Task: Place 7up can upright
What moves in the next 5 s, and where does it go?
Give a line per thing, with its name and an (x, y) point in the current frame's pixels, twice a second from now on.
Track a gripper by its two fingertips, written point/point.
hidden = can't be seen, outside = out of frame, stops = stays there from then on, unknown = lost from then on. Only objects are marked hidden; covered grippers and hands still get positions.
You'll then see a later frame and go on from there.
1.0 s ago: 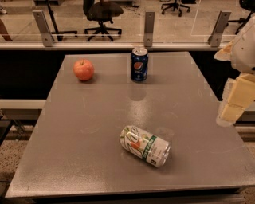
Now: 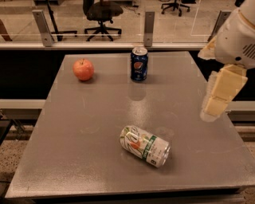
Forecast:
white and green 7up can: (145, 146) (145, 146) (145, 146) (145, 146) (145, 146) (145, 146) (145, 146) (145, 147) (147, 139) (151, 125) (155, 111)
robot gripper: (208, 118)/(199, 57) (186, 127)/(180, 64) (163, 140)/(164, 76) (146, 153)/(150, 92) (136, 162)/(143, 104) (130, 169)/(139, 113) (129, 166)/(138, 122) (131, 159)/(139, 132) (133, 149)/(141, 127) (139, 133)/(147, 110) (145, 117)/(152, 94)

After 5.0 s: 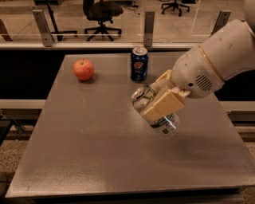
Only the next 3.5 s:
white and green 7up can: (155, 111) (153, 109) (150, 112) (149, 118) (148, 124) (147, 127) (147, 130) (146, 133)
robot gripper: (145, 117)/(152, 94) (143, 114)/(150, 94) (142, 118)/(148, 98) (141, 124)/(148, 103) (141, 130)/(147, 110) (140, 134)/(145, 112) (139, 139)/(144, 115) (138, 142)/(143, 117)

